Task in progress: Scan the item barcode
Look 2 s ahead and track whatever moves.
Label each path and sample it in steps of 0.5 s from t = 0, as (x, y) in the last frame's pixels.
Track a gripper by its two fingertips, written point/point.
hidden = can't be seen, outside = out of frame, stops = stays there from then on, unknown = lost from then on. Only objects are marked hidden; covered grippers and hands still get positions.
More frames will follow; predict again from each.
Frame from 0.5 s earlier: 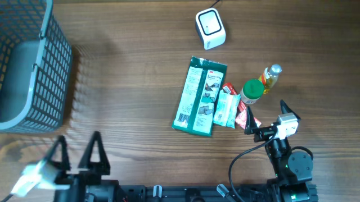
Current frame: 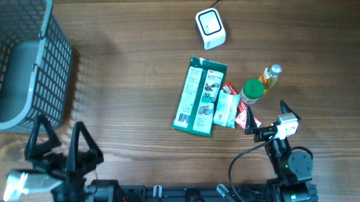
robot's left gripper: (45, 112)/(78, 118) (82, 100)/(108, 99) (97, 108)/(125, 106) stops

